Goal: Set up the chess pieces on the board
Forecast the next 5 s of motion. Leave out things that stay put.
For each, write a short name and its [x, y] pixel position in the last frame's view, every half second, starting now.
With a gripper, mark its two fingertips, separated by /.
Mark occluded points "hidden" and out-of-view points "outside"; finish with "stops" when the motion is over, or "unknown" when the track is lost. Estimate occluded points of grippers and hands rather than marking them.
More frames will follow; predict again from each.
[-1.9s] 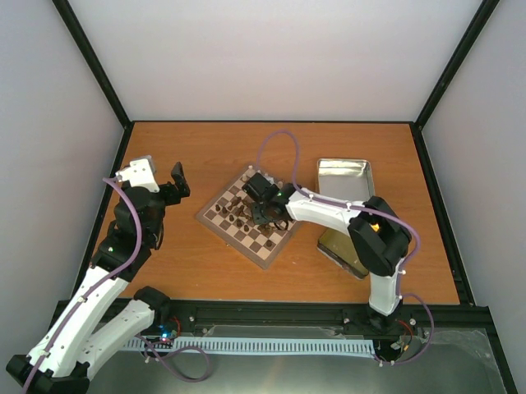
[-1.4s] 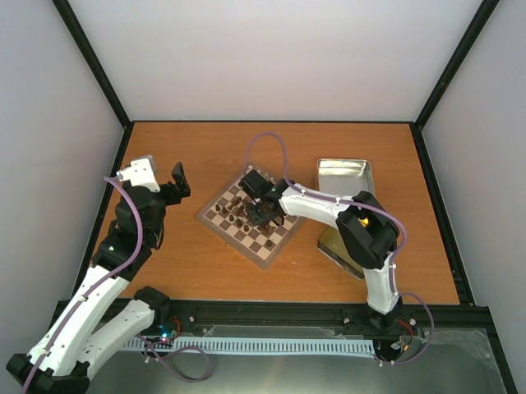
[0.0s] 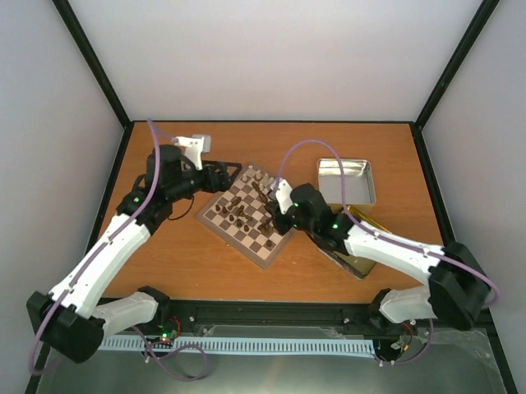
tall dark chess piece: [260, 193] [261, 194] [260, 195] [262, 199] [266, 204] hidden hidden hidden hidden hidden hidden
robot's left gripper: [219, 164]/[241, 167] [251, 183]/[258, 184] [254, 185]/[257, 185] [236, 183]/[239, 183] [230, 212]/[234, 213] [235, 225]/[239, 226] [235, 228]/[239, 229] [233, 216]/[249, 220] [236, 232]/[250, 235] stops
robot's right gripper: [266, 206]/[269, 204] [265, 202]/[267, 200] [263, 204]/[265, 201] [261, 203]/[263, 201] [272, 209]/[275, 209] [277, 205]/[281, 205] stops

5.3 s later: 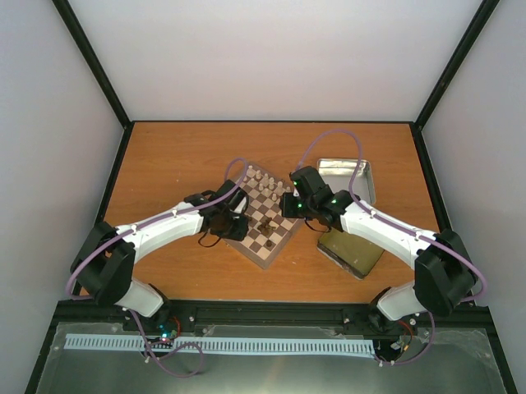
tall dark chess piece: hidden hidden hidden hidden hidden hidden hidden [258, 199] [254, 201] [256, 193] [256, 186]
robot's left gripper: [238, 232]/[245, 234] [238, 230]/[243, 231] [233, 228]/[237, 229] [229, 227]/[234, 228] [230, 225]/[235, 226] [229, 224]/[235, 226] [222, 214]/[239, 218] [220, 187]/[242, 188] [242, 190]/[258, 189] [238, 198]/[250, 188] [256, 184]/[254, 165]
robot's right gripper: [281, 204]/[284, 205] [288, 199]/[292, 199] [302, 191]/[306, 192] [301, 192]/[305, 193] [300, 193]/[304, 194] [300, 193]/[304, 194] [289, 196]/[292, 197] [263, 202]/[265, 201] [254, 208]/[255, 205] [258, 203]/[260, 201] [256, 192]/[258, 189]

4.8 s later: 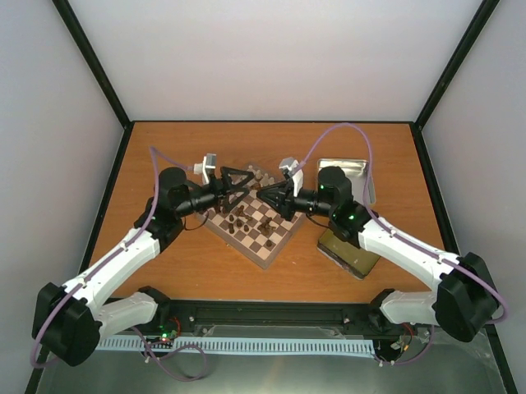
tall dark chess piece: [256, 188] [256, 184] [257, 182] [257, 182] [262, 187] [268, 193] [277, 196] [290, 191] [301, 189] stops
robot's left gripper: [248, 190]/[253, 175] [256, 180]/[253, 165] [256, 178]/[254, 170] [255, 175]/[254, 171] [255, 171]/[254, 169] [229, 174]/[231, 173] [217, 194]/[220, 193] [254, 218]/[257, 219] [254, 227]/[256, 228] [257, 229]/[260, 230] [253, 228]/[263, 233]
robot's right gripper: [258, 194]/[259, 191] [257, 190]/[258, 188] [258, 189]/[259, 186] [257, 189]/[259, 186] [257, 189]/[259, 187] [269, 202]/[271, 200] [273, 205]/[275, 203] [294, 192]/[298, 191] [299, 192]/[303, 191] stops

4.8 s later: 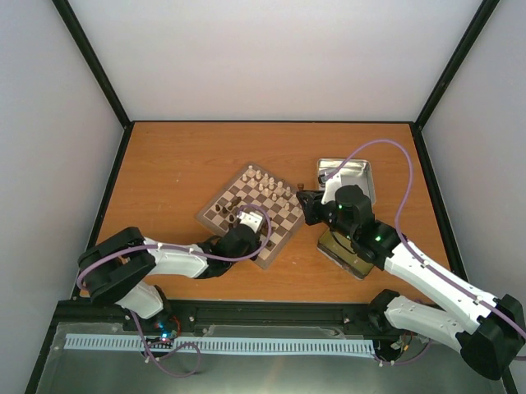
tall dark chess piece: [300, 190] [299, 190] [299, 190] [299, 190] [299, 190] [297, 192] [274, 198] [260, 200] [258, 198] [259, 195] [261, 186]
robot's left gripper: [255, 231]/[260, 233] [255, 216]/[268, 222] [250, 226]/[259, 229] [249, 237]/[256, 239] [249, 237]/[254, 239] [250, 235]/[256, 237] [230, 196]/[251, 195] [251, 192]/[260, 191] [254, 195]/[259, 195] [255, 194]/[257, 193] [257, 180]/[258, 178]
robot's right gripper: [298, 193]/[302, 192] [297, 194]/[301, 193] [297, 194]/[301, 193] [297, 194]/[301, 193] [297, 194]/[301, 193] [295, 195]/[299, 194] [271, 209]/[273, 207] [256, 204]/[258, 201] [255, 203]/[257, 200] [256, 203]/[264, 195] [267, 183]/[270, 183]

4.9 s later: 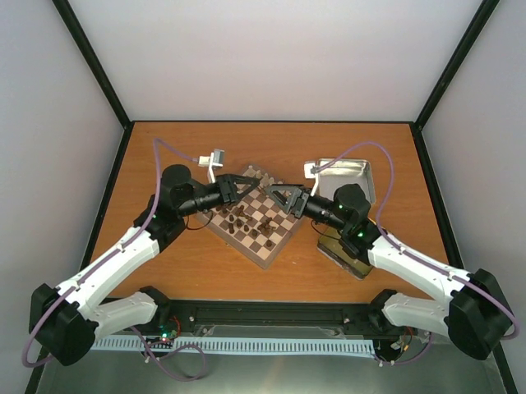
tall dark chess piece: [261, 187] [261, 182] [260, 179] [260, 179] [259, 205] [239, 223] hidden hidden [239, 236] stops
robot's left gripper: [256, 183]/[258, 182] [256, 174]/[257, 172] [256, 173]/[257, 171] [253, 176]/[257, 171] [196, 181]/[220, 178] [164, 174]/[194, 170] [161, 177]/[191, 172] stops
robot's right gripper: [266, 188]/[271, 187] [265, 180]/[266, 181] [264, 180]/[263, 181] [261, 180]/[261, 181] [266, 201]/[268, 201] [248, 229]/[250, 228] [240, 231]/[243, 230] [240, 234]/[244, 233] [237, 235]/[244, 232] [234, 238]/[242, 234] [236, 235]/[239, 233]

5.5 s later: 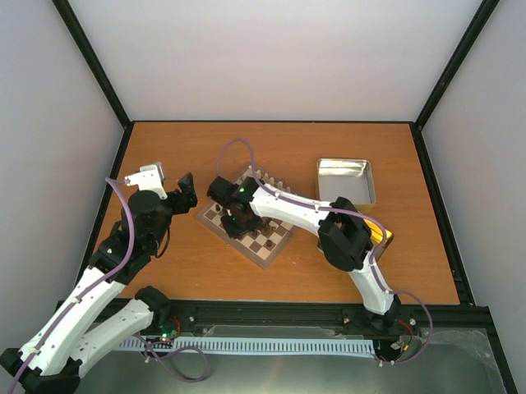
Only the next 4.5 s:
dark chess piece: [266, 226] [266, 226] hidden hidden hidden hidden hidden [266, 217] [263, 211] [262, 209]
robot's left gripper: [160, 180]/[190, 174] [167, 179]/[196, 175] [177, 178]/[205, 175] [181, 178]/[210, 175] [182, 177]/[210, 175] [182, 177]/[210, 175] [185, 178]/[213, 176] [214, 196]/[237, 195] [248, 209]/[260, 207] [254, 205]/[258, 204]
robot's right gripper: [234, 235]/[243, 231] [244, 215]/[255, 212] [264, 228]/[271, 226] [265, 232]/[272, 230] [270, 230]/[276, 227] [271, 229]/[275, 227] [273, 228]/[276, 226] [270, 220]/[273, 218] [259, 210]/[262, 208] [256, 211]/[259, 209]

